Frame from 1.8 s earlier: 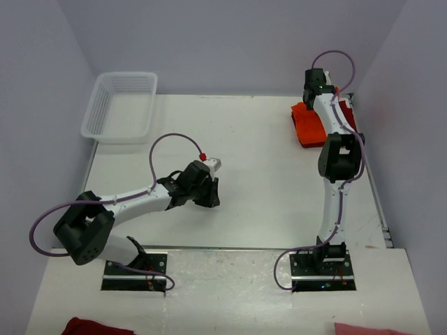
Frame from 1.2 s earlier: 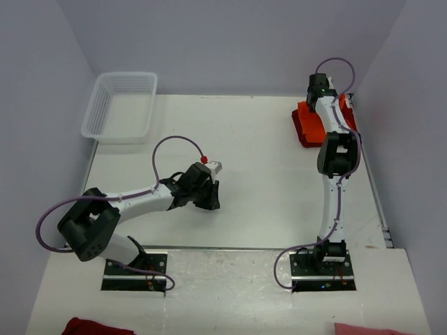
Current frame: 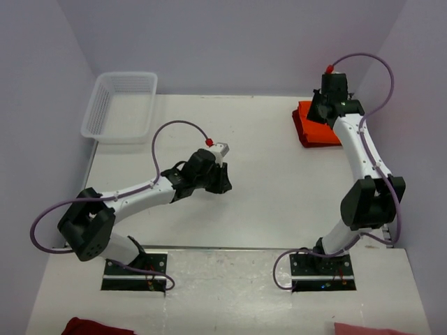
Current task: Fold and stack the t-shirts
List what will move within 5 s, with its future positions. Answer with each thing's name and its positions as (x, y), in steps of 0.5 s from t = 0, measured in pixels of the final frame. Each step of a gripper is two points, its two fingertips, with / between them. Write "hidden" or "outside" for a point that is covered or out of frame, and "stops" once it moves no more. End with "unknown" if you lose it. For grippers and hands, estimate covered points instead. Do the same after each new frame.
robot's left gripper: (228, 186)/(231, 187) (276, 165)/(279, 167) (273, 168)/(276, 169) (265, 173)/(268, 174) (264, 172)/(268, 173) (258, 181)/(262, 183) (257, 184)/(261, 185) (255, 192)/(259, 193) (254, 191)/(258, 193) (247, 194)/(251, 196) (241, 199)/(245, 200)
robot's right gripper: (312, 117)/(312, 117) (321, 134)/(321, 134) (322, 132)/(322, 132) (316, 138)/(316, 138) (316, 131)/(316, 131) (340, 120)/(340, 120) (343, 132)/(343, 132) (353, 113)/(353, 113) (350, 120)/(350, 120) (348, 111)/(348, 111) (303, 100)/(303, 100)

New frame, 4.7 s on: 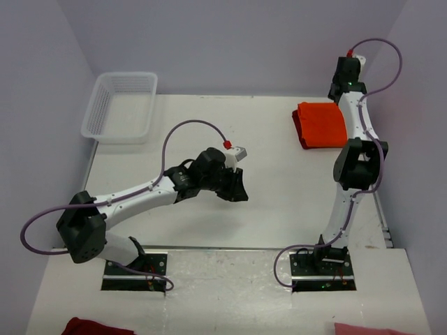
robot's left gripper: (244, 197)/(248, 198) (241, 199)/(244, 201) (241, 202)/(245, 203) (241, 202)/(245, 204) (242, 203)/(245, 205) (242, 202)/(246, 204) (243, 204)/(246, 205) (243, 206)/(246, 208) stops
robot's right gripper: (339, 97)/(339, 97) (297, 110)/(297, 110) (289, 115)/(289, 115) (284, 115)/(284, 115) (288, 98)/(288, 98) (311, 119)/(311, 119) (317, 131)/(317, 131) (321, 113)/(321, 113) (293, 118)/(293, 118) (292, 105)/(292, 105) (283, 111)/(283, 111)

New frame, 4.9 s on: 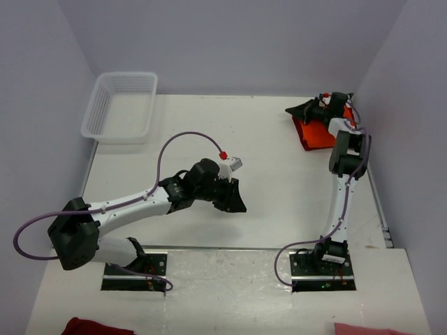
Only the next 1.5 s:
robot's left gripper: (243, 208)/(246, 210) (244, 208)/(248, 210) (242, 207)/(246, 208) (214, 181)/(220, 182)
robot's right gripper: (286, 111)/(286, 111) (281, 109)/(281, 109) (284, 86)/(285, 92) (255, 112)/(275, 112)

